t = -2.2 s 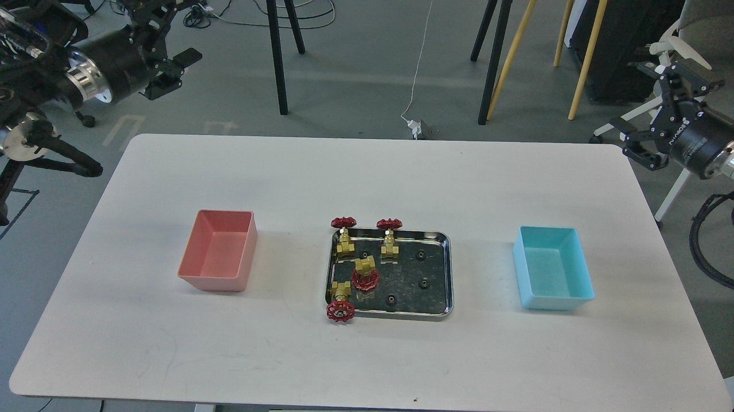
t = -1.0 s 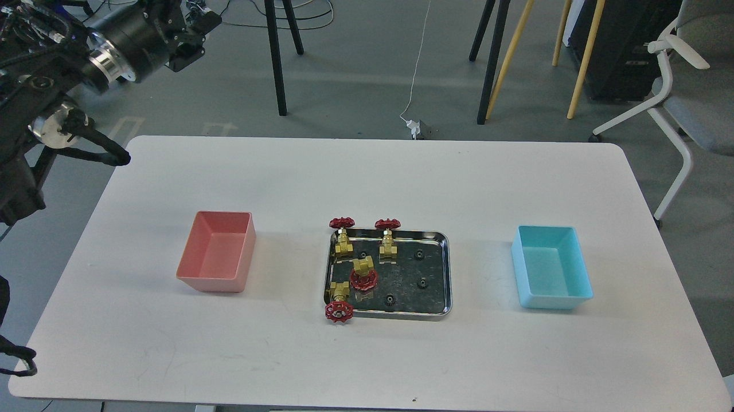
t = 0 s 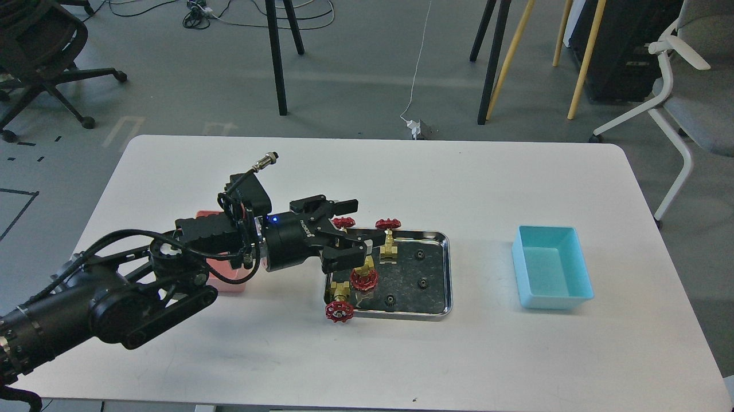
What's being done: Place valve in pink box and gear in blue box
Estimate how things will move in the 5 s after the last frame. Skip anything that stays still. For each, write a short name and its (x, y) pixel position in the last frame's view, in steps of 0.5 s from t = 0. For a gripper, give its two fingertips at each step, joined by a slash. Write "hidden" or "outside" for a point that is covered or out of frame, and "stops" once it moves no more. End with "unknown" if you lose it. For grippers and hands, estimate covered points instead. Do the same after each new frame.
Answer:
brass valve with red handwheel: (364, 274) (364, 274) (364, 274) (364, 274) (364, 274) (365, 274) (313, 241) (244, 212) (228, 238) (221, 264) (224, 267)
robot's left gripper: (379, 233)/(352, 206) (378, 272)/(352, 240) (379, 282)/(355, 253) (375, 267)/(355, 242) (373, 277)/(357, 256) (370, 269)/(363, 259) (349, 242)/(343, 235) (239, 202)/(231, 196) (205, 223)/(194, 218) (222, 227)/(188, 213) outside/(133, 40)
robot's right gripper: outside outside outside outside outside outside outside outside outside outside (680, 89)/(677, 132)

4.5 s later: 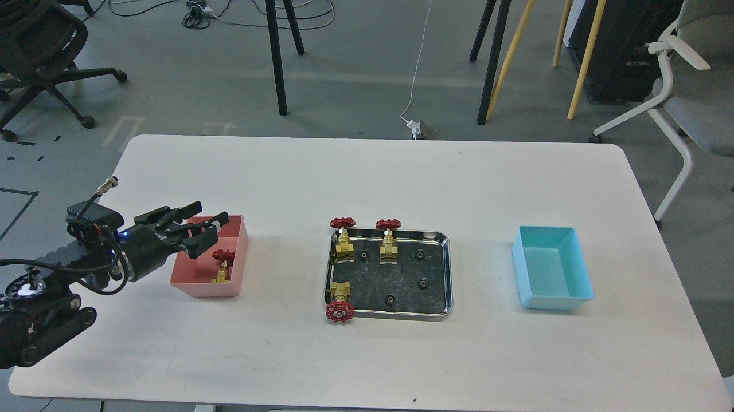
small black gear: (423, 283) (423, 283) (423, 283) (423, 283) hidden hidden hidden hidden (427, 282) (433, 240) (489, 238)
robot's left gripper: (221, 219)/(186, 207) outside/(125, 24) outside outside outside outside outside outside outside outside outside
robot's right gripper: outside (654, 89)/(658, 129) (433, 202)/(465, 194) (393, 278)/(421, 250) (400, 296)/(427, 268) (410, 298)/(429, 274) (418, 296)/(433, 275) (424, 285)/(433, 273) (426, 277)/(429, 274) (397, 215)/(400, 211) (502, 235)/(506, 233)

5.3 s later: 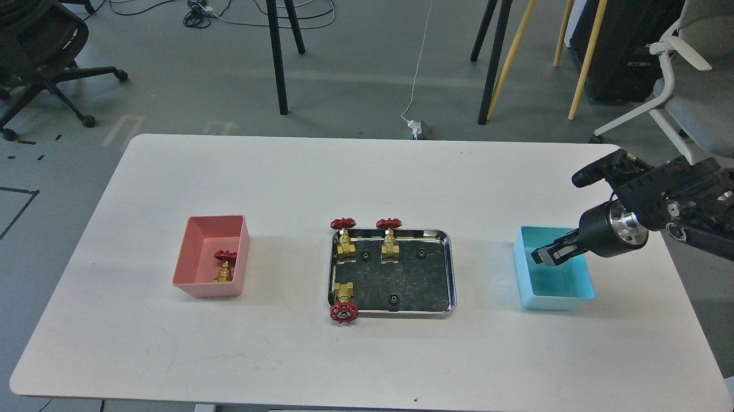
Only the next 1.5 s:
small black gear: (540, 257) (549, 267) (555, 275) (554, 276)
robot's right gripper: (535, 256)/(539, 254) (543, 271)/(569, 258) (529, 156)/(564, 154) outside/(608, 25)

